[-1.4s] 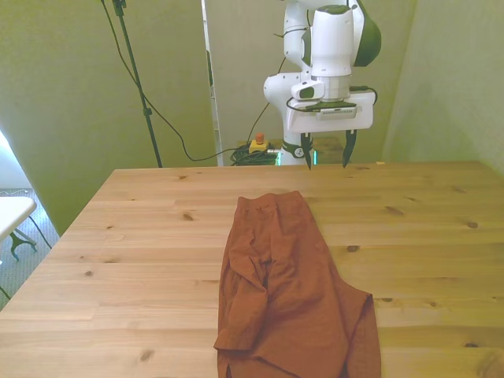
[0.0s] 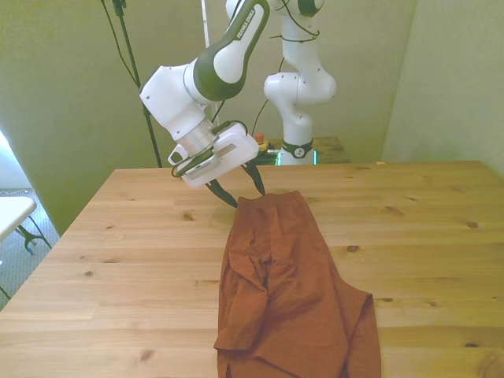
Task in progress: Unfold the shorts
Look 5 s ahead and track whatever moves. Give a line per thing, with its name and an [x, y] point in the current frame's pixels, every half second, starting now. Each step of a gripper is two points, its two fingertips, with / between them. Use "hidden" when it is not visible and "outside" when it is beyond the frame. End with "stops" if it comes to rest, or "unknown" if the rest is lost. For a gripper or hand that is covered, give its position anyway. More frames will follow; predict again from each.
gripper: [235, 203]/[261, 193] [247, 206]/[270, 191] [252, 209]/[267, 198] [257, 205]/[263, 200] [270, 187]/[270, 187] [319, 177]/[319, 177] [354, 190]/[359, 186] [382, 188]/[396, 174] [315, 204]/[353, 188] [246, 261]/[286, 266] [246, 278]/[282, 295]

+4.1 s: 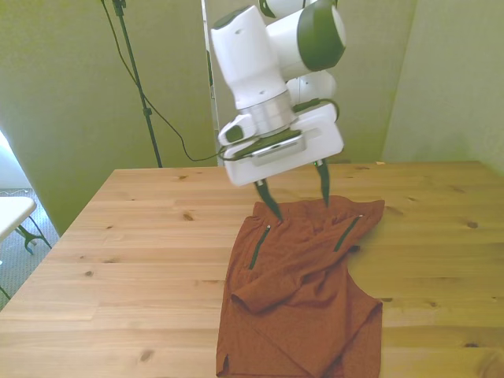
rust orange shorts: [300, 287] [300, 287] [300, 287] [300, 287] [300, 287] [302, 289] [311, 290] [324, 291] stops
gripper: [288, 215]/[328, 202] [247, 269]/[286, 279] [244, 280]/[281, 297] [249, 288]/[275, 300] [255, 290]/[267, 296] [303, 278]/[304, 278] [378, 266]/[378, 266] [432, 301]/[432, 301] [411, 281]/[435, 282] [390, 239]/[433, 236] [376, 202]/[427, 198]

